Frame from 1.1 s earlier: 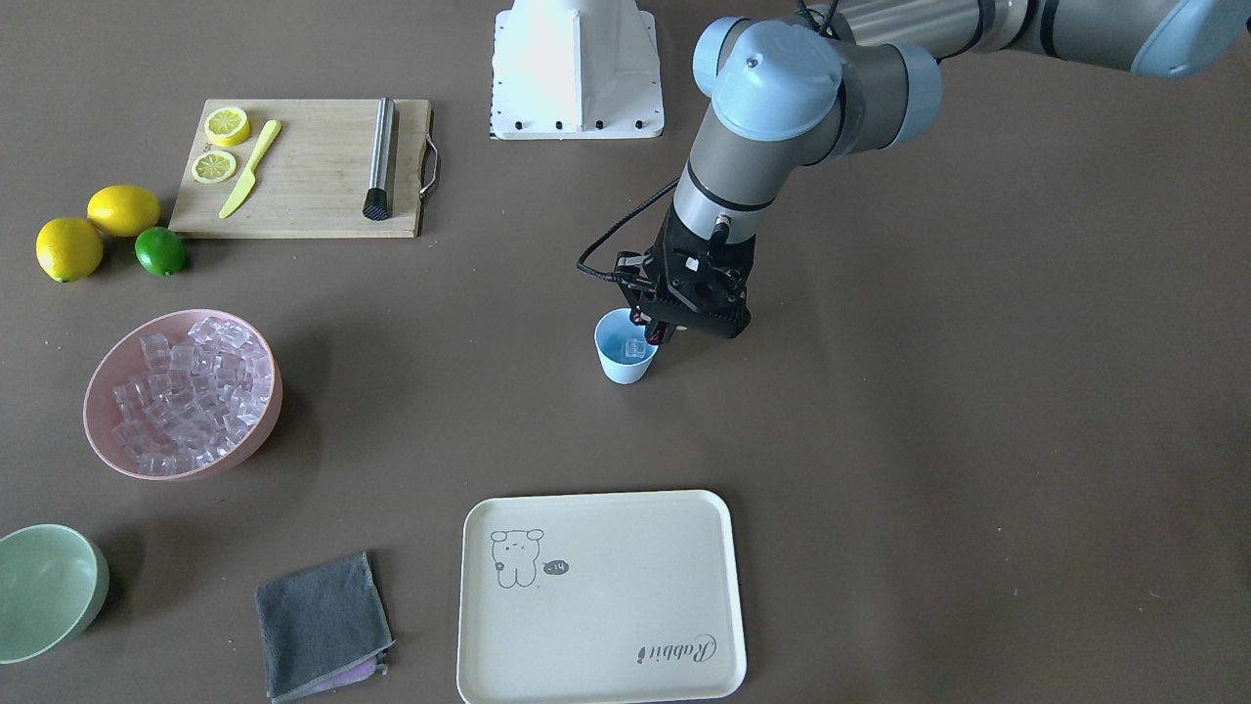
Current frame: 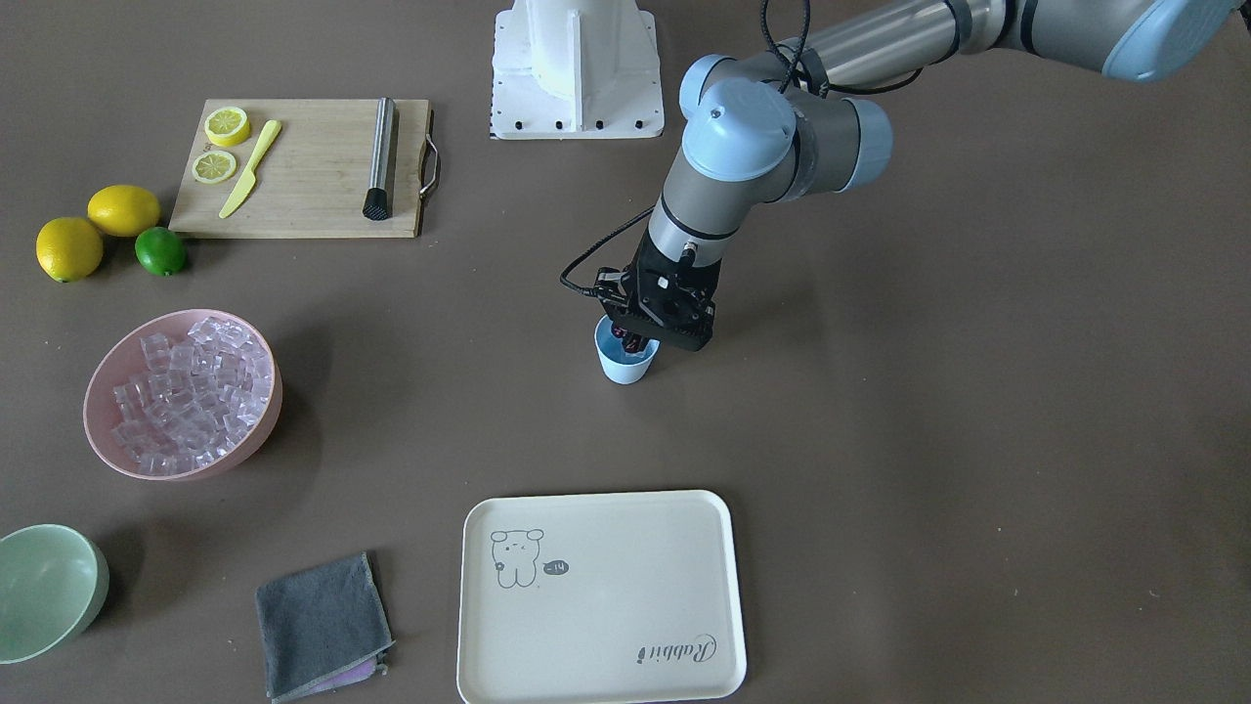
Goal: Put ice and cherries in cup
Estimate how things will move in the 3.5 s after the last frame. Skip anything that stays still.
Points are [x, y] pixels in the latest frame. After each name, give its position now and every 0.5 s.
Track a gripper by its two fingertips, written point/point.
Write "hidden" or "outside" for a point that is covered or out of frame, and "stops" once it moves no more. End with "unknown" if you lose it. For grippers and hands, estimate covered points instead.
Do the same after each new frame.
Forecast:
robot's left gripper: [642, 345]/[631, 341] [697, 359]/[640, 342] [971, 383]/[891, 363] outside/[1224, 311] outside outside outside outside

